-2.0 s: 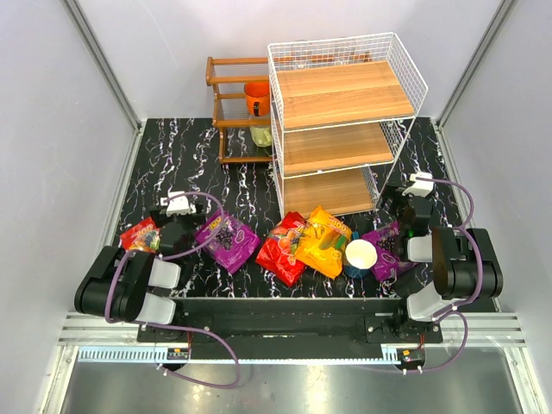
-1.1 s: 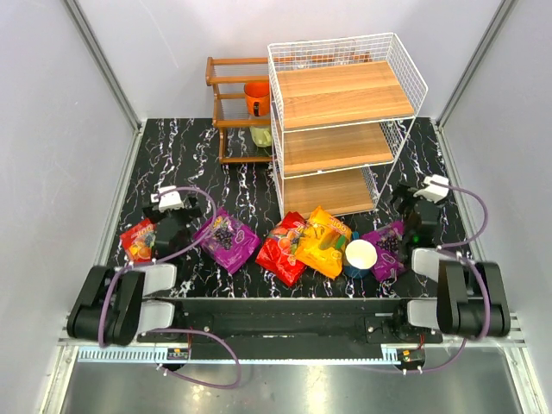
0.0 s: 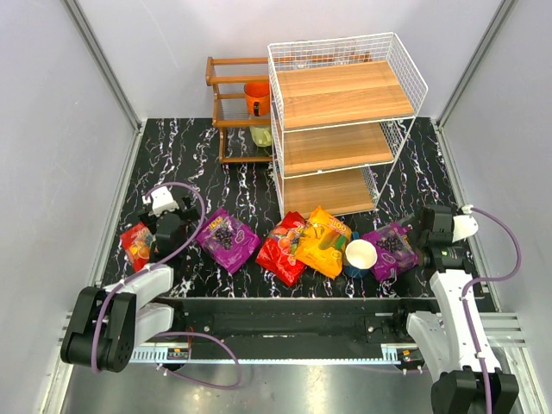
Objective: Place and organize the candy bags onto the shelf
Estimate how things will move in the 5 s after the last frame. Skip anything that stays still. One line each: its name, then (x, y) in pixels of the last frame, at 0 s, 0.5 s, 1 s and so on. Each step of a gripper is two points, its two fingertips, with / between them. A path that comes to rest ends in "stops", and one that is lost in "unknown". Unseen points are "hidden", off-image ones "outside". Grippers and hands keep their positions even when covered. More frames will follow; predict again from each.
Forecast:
yellow candy bag: (323, 242) (323, 242) (323, 242) (323, 242) (323, 242) (323, 242) (323, 242) (323, 242) (322, 242) (320, 243) (308, 248)
right gripper: (401, 236)/(405, 219) (399, 259)/(399, 239) (397, 265)/(396, 245) (396, 266)/(394, 246) (394, 268)/(392, 248) (399, 259)/(396, 239) (379, 233)/(382, 221) (326, 230)/(341, 232) (309, 242)/(327, 245) (316, 241)/(323, 243) (312, 234)/(318, 239)

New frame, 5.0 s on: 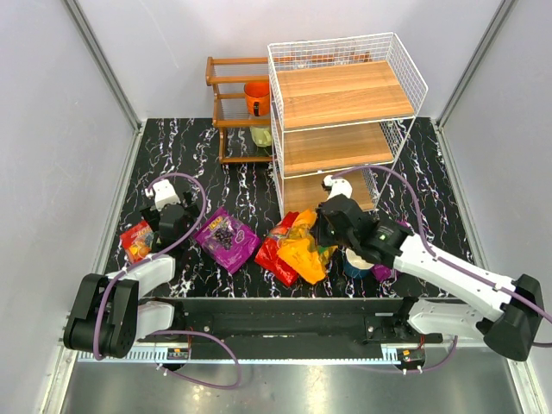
yellow candy bag: (308, 246) (310, 267) (309, 270) (307, 270) (291, 216) (324, 130) (334, 90) (348, 80) (340, 81) stops
right gripper: (312, 234)/(317, 238) (308, 240)/(323, 244) (303, 250)/(320, 258) (304, 259)/(314, 266) (303, 209)/(306, 215) (332, 124)/(337, 131) (320, 73)/(327, 78) (327, 67)/(336, 70) (327, 87)/(347, 83) (348, 113)/(368, 116) (338, 137)/(359, 140)

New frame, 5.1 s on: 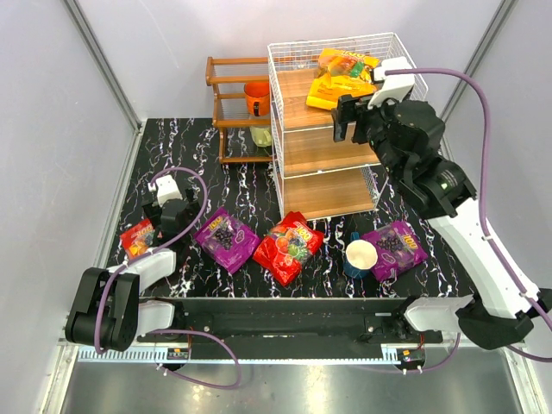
yellow candy bag: (342, 80) (350, 78) (357, 77) (358, 77) (357, 77) (355, 79) (353, 81) (355, 81) (363, 79) (366, 78) (372, 77)
right gripper: (337, 140)/(358, 142) (354, 129)/(373, 134) (368, 125)/(385, 129) (377, 108)/(390, 114) (384, 74)/(393, 84) (372, 75)/(380, 89) (360, 76)/(367, 94) (342, 67)/(352, 88) (314, 99)/(332, 100) (308, 102)/(331, 97) (315, 93)/(339, 89)

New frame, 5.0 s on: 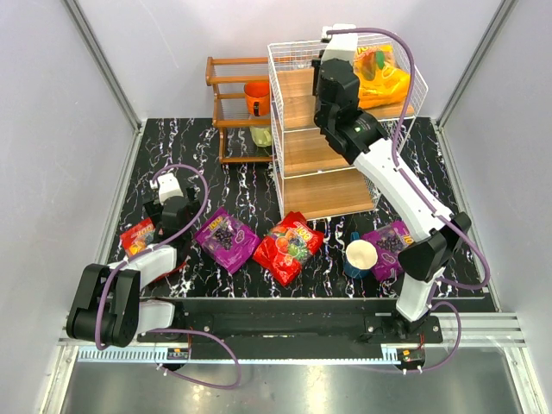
red candy bag: (288, 248) (288, 248) (288, 248) (288, 248) (288, 248) (288, 248) (288, 248) (288, 248) (287, 248) (286, 250) (270, 273)
left gripper: (146, 203)/(195, 189) (146, 203)/(195, 189) (144, 204)/(192, 189) (139, 214)/(187, 194) stops
right gripper: (315, 93)/(339, 90) (319, 91)/(343, 87) (283, 94)/(299, 98) (307, 195)/(328, 197) (296, 245)/(313, 247) (292, 249)/(307, 254) (289, 246)/(304, 256) (286, 250)/(302, 259) (291, 252)/(300, 261) (288, 257)/(295, 263) (279, 282)/(284, 287)

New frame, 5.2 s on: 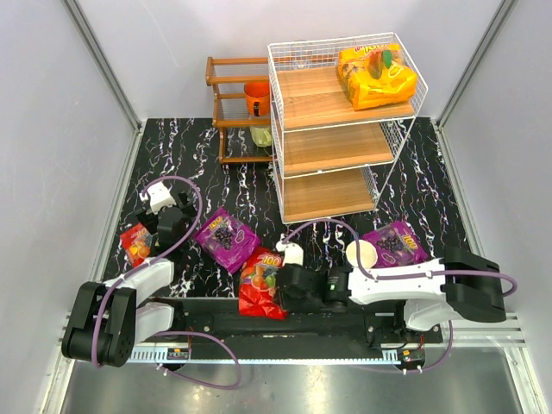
red candy bag: (263, 283) (280, 285) (278, 285) (282, 283) (290, 281) (297, 278) (301, 274) (302, 273) (302, 273) (303, 274) (306, 266)
left gripper: (138, 216)/(185, 195) (138, 216)/(185, 195) (138, 216)/(185, 195) (151, 198)/(181, 190) (179, 197)/(202, 204) (224, 238)/(247, 255) (269, 278)/(281, 300) (285, 288)/(290, 304) (290, 292)/(292, 304) (292, 294)/(293, 300) (294, 288)/(294, 293)
right gripper: (275, 292)/(279, 298) (298, 285)/(302, 302) (302, 289)/(299, 309) (300, 292)/(300, 305) (304, 292)/(307, 302) (309, 290)/(313, 300) (311, 288)/(316, 298) (311, 288)/(316, 298) (312, 288)/(316, 298) (312, 287)/(316, 297) (314, 277)/(318, 285)

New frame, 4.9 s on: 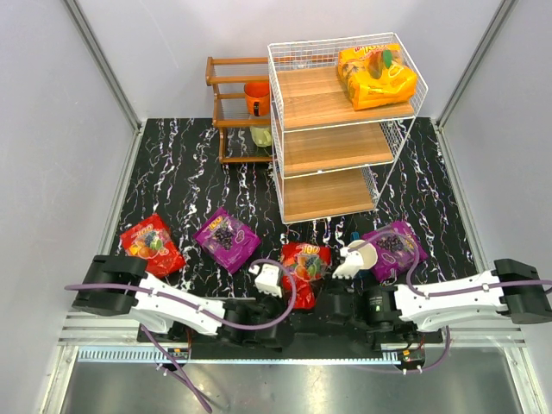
red candy bag: (304, 274) (309, 246) (333, 218) (320, 191) (317, 173) (317, 155) (324, 144) (327, 141) (325, 140) (315, 145) (311, 148)
left gripper: (292, 294)/(293, 299) (297, 273)/(298, 277) (308, 237)/(308, 242) (304, 213)/(305, 218) (306, 192)/(307, 197) (311, 173)/(312, 180) (311, 162)/(316, 176) (283, 163)/(303, 169) (235, 161)/(268, 171) (219, 165)/(255, 179) (213, 170)/(250, 181)
right gripper: (312, 285)/(316, 294) (320, 256)/(323, 262) (339, 232)/(340, 238) (333, 200)/(335, 205) (332, 179)/(334, 184) (333, 162)/(335, 167) (337, 148)/(339, 154) (339, 143)/(341, 148) (335, 142)/(338, 148) (320, 149)/(338, 148) (324, 150)/(349, 145)

